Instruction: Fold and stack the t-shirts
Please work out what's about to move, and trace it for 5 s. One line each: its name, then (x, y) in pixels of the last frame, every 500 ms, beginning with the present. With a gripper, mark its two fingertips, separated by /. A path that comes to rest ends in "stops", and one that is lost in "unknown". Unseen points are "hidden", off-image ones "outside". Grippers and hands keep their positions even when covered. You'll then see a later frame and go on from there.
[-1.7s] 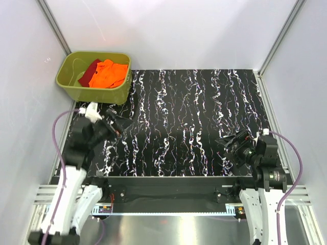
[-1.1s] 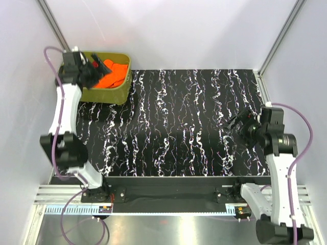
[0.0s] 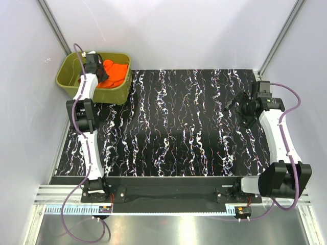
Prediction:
orange t-shirt: (108, 75) (103, 66) (102, 63) (124, 97) (135, 116) (134, 116) (134, 116) (134, 116) (134, 116) (137, 118) (154, 137)
robot's left gripper: (103, 79)/(105, 78) (99, 54)/(99, 54) (101, 25)/(101, 25) (155, 102)/(155, 102) (158, 124)/(174, 132) (108, 109)/(123, 106) (107, 106)/(115, 104) (109, 104)/(117, 103) (116, 102)/(116, 102) (118, 66)/(118, 66) (134, 68)/(134, 68)
robot's right gripper: (224, 110)/(237, 122) (222, 110)/(235, 122) (214, 115)/(226, 126) (206, 124)/(218, 135) (203, 128)/(215, 139) (184, 109)/(195, 117) (186, 110)/(198, 118) (187, 110)/(198, 117) (187, 111)/(198, 119) stops

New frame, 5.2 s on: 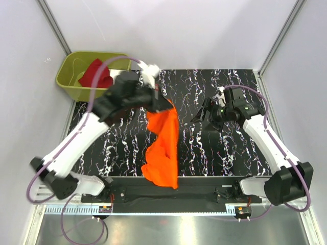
orange t-shirt: (163, 146) (161, 106) (172, 140) (180, 156) (180, 156) (180, 156) (180, 156) (180, 156) (173, 151) (172, 153) (171, 155)
robot's left gripper: (172, 105)/(172, 105) (156, 63)/(156, 63) (201, 125)/(203, 128) (165, 123)/(172, 131) (174, 151)/(180, 155) (178, 152)/(187, 157) (179, 154)/(185, 157) (181, 154)/(181, 154) (166, 139)/(166, 139) (146, 133)/(147, 134) (150, 143)/(161, 147)
robot's right gripper: (191, 121)/(202, 129) (192, 122)/(203, 129) (195, 124)/(208, 132) (196, 127)/(209, 135) (198, 145)/(208, 151) (199, 150)/(209, 157) (198, 152)/(206, 157) (201, 152)/(202, 153) (207, 144)/(207, 144) (208, 142)/(208, 142) (211, 152)/(211, 152)

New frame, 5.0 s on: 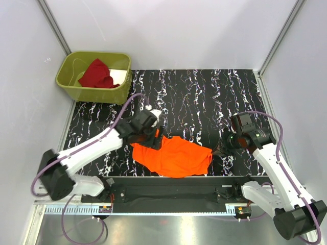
orange t-shirt: (171, 155) (170, 154) (169, 154) (169, 155) (169, 155) (169, 154) (183, 128) (195, 121) (235, 105) (187, 127) (185, 122)
robot's left gripper: (148, 143)/(161, 147) (160, 153)/(166, 155) (156, 156)/(160, 157) (151, 155)/(158, 158) (150, 162)/(158, 165) (153, 164)/(153, 164) (154, 124)/(154, 124) (125, 119)/(125, 119) (140, 135)/(140, 135) (132, 140)/(148, 142) (144, 142)/(153, 144)
robot's right gripper: (211, 152)/(211, 152) (211, 152)/(211, 152) (209, 151)/(209, 151) (209, 150)/(209, 150) (208, 149)/(208, 149) (208, 148)/(208, 148) (232, 90)/(232, 90) (300, 33)/(300, 33) outside (197, 71)/(205, 77) (202, 123)/(208, 126)

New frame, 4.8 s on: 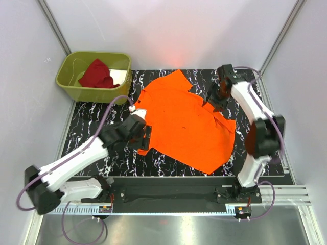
robot's left gripper: (134, 141)/(148, 144) (147, 137)/(155, 138) (155, 141)/(159, 142) (153, 141)/(159, 142) (154, 143)/(159, 144) (154, 143)/(156, 144) (154, 143)/(156, 143) (154, 142)/(154, 142) (152, 139)/(152, 139) (153, 142)/(154, 142) (152, 145)/(152, 145)
robot's right gripper: (202, 105)/(212, 111) (205, 146)/(208, 148) (207, 150)/(208, 151) (206, 152)/(208, 153) (206, 151)/(207, 152) (206, 151)/(207, 152) (205, 153)/(206, 154) (205, 154)/(206, 155) (205, 155)/(206, 155) (213, 149)/(214, 150) (214, 149)/(215, 149)

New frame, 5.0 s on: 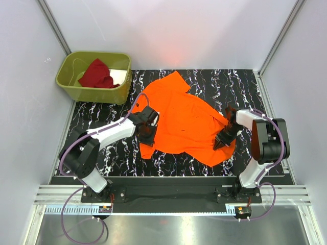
orange t-shirt: (182, 121) (181, 119) (180, 118) (181, 118) (182, 116) (182, 114) (181, 114) (181, 114) (185, 105) (190, 97) (180, 87)
robot's left gripper: (152, 145)/(152, 145) (151, 140)/(151, 140) (152, 138)/(152, 138) (149, 123)/(149, 123) (144, 122)/(144, 122) (143, 121)/(143, 121) (143, 122)/(143, 122) (141, 121)/(141, 121) (141, 118)/(141, 118) (136, 66)/(136, 66) (119, 41)/(119, 41)
robot's right gripper: (214, 149)/(215, 149) (214, 135)/(215, 136) (219, 132)/(226, 138) (216, 148)/(222, 153) (221, 141)/(222, 142) (212, 127)/(219, 131) (204, 121)/(211, 129) (205, 123)/(209, 128) (211, 121)/(211, 121) (233, 90)/(233, 90) (255, 81)/(255, 81)

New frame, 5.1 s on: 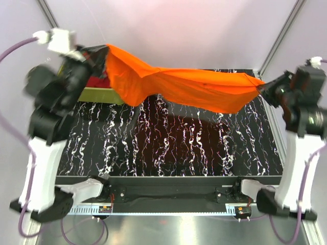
orange t-shirt: (176, 85) (149, 128) (186, 153) (196, 131) (187, 104) (177, 78) (168, 94) (176, 123) (203, 133) (205, 123) (205, 124)
robot's left gripper: (106, 45)/(106, 45) (59, 58)/(59, 58) (155, 79)/(155, 79) (165, 73)/(165, 73) (161, 69)/(161, 69) (118, 21)/(118, 21) (35, 44)/(35, 44) (134, 47)/(134, 47) (155, 82)/(155, 82) (160, 81)/(160, 81) (164, 95)/(164, 95)
robot's right gripper: (258, 85)/(258, 85) (255, 104)/(255, 104) (241, 108)/(241, 108) (244, 100)/(244, 100) (245, 98)/(245, 98) (258, 71)/(258, 71) (266, 84)/(266, 84) (251, 88)/(251, 88) (249, 101)/(249, 101) (250, 86)/(250, 86) (251, 83)/(251, 83)

